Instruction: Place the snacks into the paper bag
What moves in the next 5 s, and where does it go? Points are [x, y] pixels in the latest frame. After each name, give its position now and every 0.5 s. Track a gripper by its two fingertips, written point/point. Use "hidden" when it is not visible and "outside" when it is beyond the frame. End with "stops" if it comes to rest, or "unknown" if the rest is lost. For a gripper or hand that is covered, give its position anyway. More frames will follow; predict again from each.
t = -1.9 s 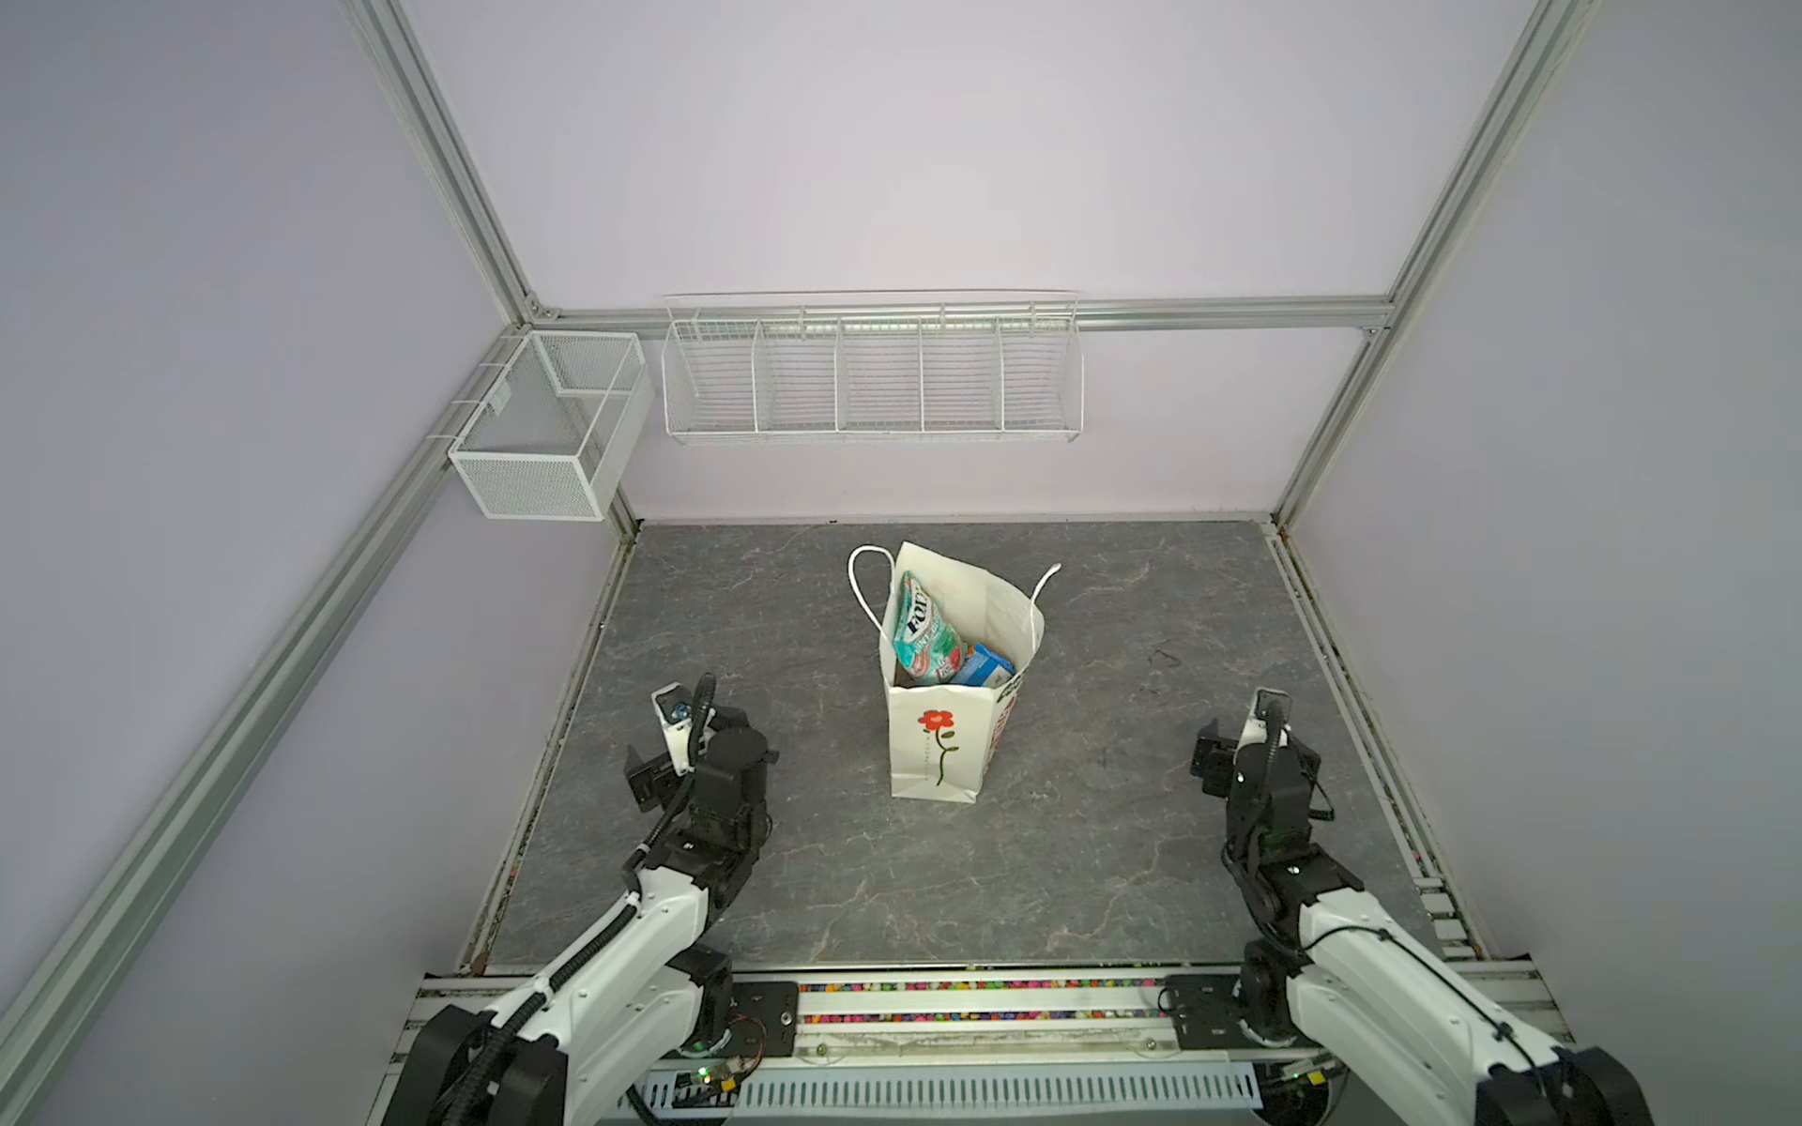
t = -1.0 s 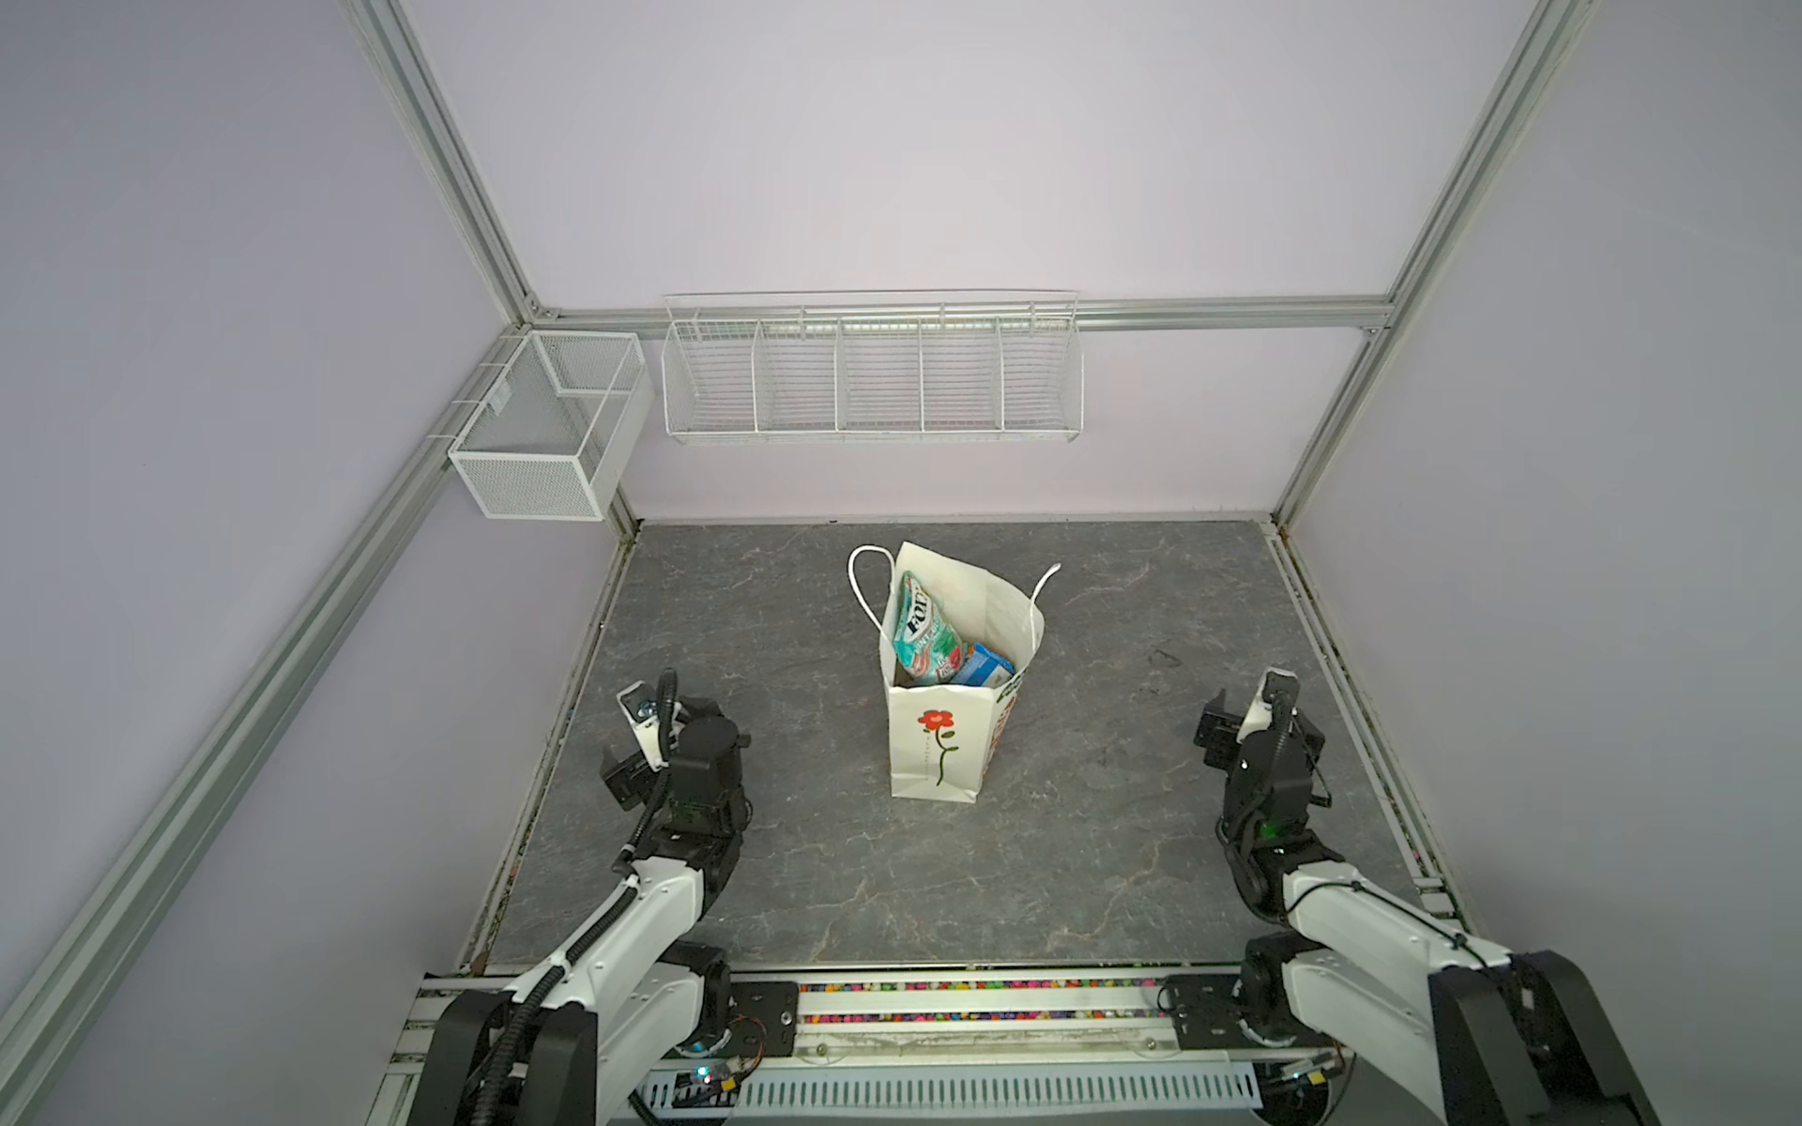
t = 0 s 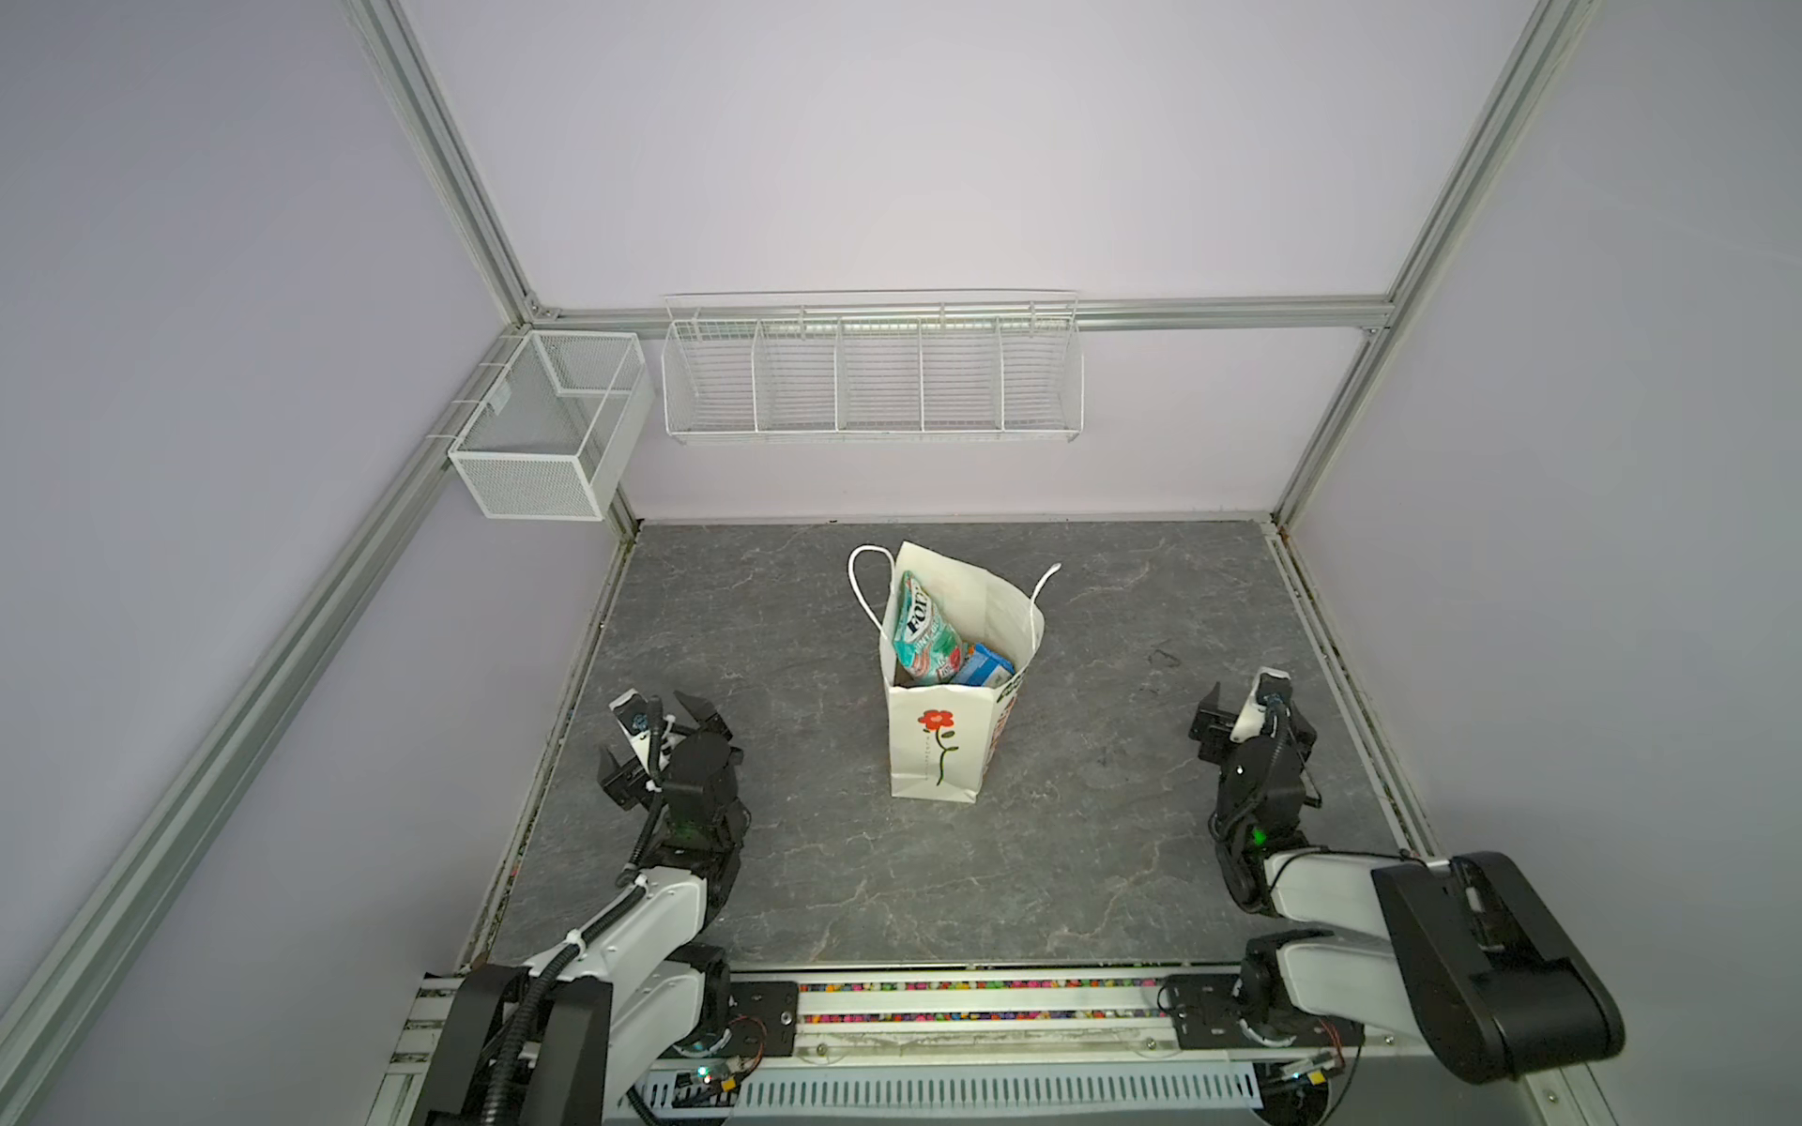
left gripper: [603, 743]/[676, 690] [615, 733]/[691, 685] [627, 723]/[706, 680] [639, 712]/[721, 676] [654, 707]/[735, 681] [670, 698]/[751, 678] [678, 678]/[756, 663] [665, 647]/[741, 640] [670, 655]/[746, 652] stops
right gripper: [1216, 681]/[1292, 701] [1200, 681]/[1276, 694] [1184, 681]/[1259, 688] [1168, 681]/[1242, 681] [1168, 681]/[1242, 681] [1174, 670]/[1248, 673] [1182, 656]/[1255, 662] [1177, 660]/[1251, 665] stops

